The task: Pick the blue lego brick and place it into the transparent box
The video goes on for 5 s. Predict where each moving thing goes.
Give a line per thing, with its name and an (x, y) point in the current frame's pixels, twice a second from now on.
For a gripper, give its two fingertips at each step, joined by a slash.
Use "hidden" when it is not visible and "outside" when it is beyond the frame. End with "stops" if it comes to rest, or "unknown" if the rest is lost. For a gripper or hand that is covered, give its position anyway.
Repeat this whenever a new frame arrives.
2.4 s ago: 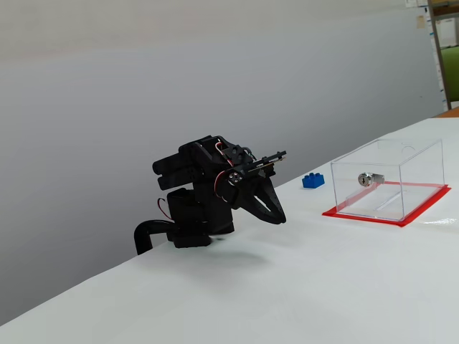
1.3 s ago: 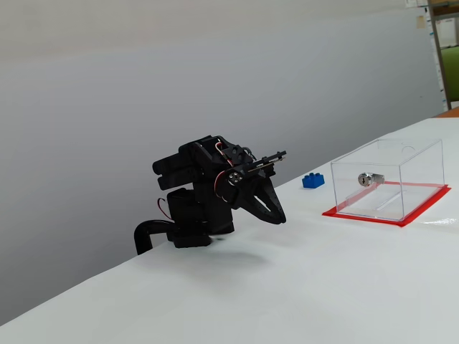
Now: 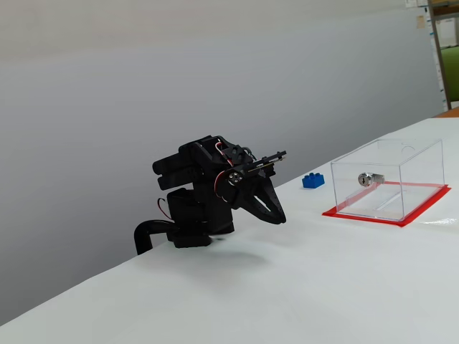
gripper: (280, 237)/(280, 237) (280, 237)/(280, 237) (280, 237)/(280, 237) (280, 237)/(280, 237) (280, 237)/(280, 237) (281, 227)/(281, 227) (282, 202)/(282, 202) (293, 181)/(293, 181) (277, 186)/(277, 186) (248, 195)/(248, 195) (275, 184)/(275, 184)

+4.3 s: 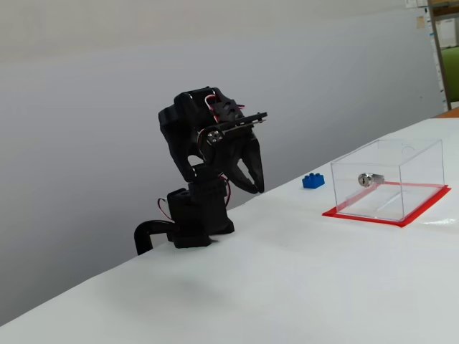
gripper: (257, 193)/(256, 193) (254, 193)/(253, 193) (306, 173)/(306, 173) (327, 155)/(327, 155) (321, 150)/(321, 150) (312, 150)/(312, 150) (312, 152)/(312, 152) (320, 152)/(324, 152) (308, 160)/(317, 160) (305, 161)/(314, 161) (305, 167)/(314, 168)

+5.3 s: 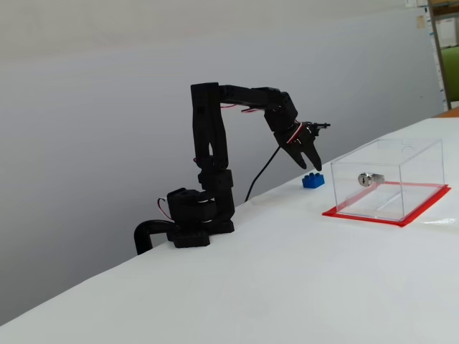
blue lego brick: (313, 181) (313, 181) (313, 181) (313, 181) (313, 182) (313, 182) (314, 181) (314, 180) (322, 140) (329, 100) (341, 84)
gripper: (305, 168)/(314, 169) (305, 171)/(317, 173) (305, 171)/(317, 172) (307, 174)/(319, 175) (306, 177)/(319, 178) (308, 178)/(320, 180) (306, 184)/(314, 185) (306, 184)/(314, 185) (316, 140)/(325, 141) (324, 102)/(332, 101) (339, 81)/(346, 80)

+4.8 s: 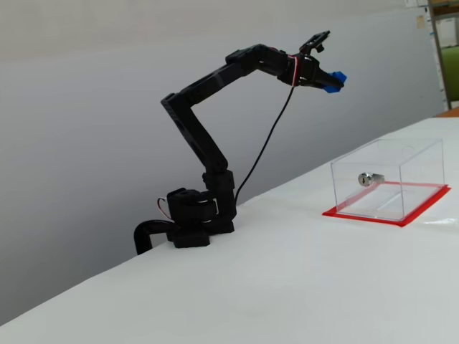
blue lego brick: (335, 82) (351, 87) (357, 107) (368, 122) (377, 166) (391, 192) (399, 193) stops
gripper: (333, 86)/(340, 85) (349, 92)/(355, 91) (356, 112)/(361, 112) (368, 131)/(373, 132) (368, 132)/(374, 134) (368, 132)/(375, 134) (366, 118)/(369, 119) (354, 76)/(354, 76) (324, 58)/(323, 58) (301, 131)/(300, 131) (296, 204)/(296, 204)

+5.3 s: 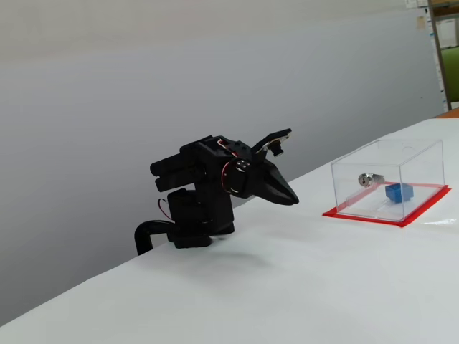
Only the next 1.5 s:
gripper: (294, 218)/(294, 218) (287, 231)/(287, 231) (285, 234)/(285, 234) (285, 234)/(285, 234)

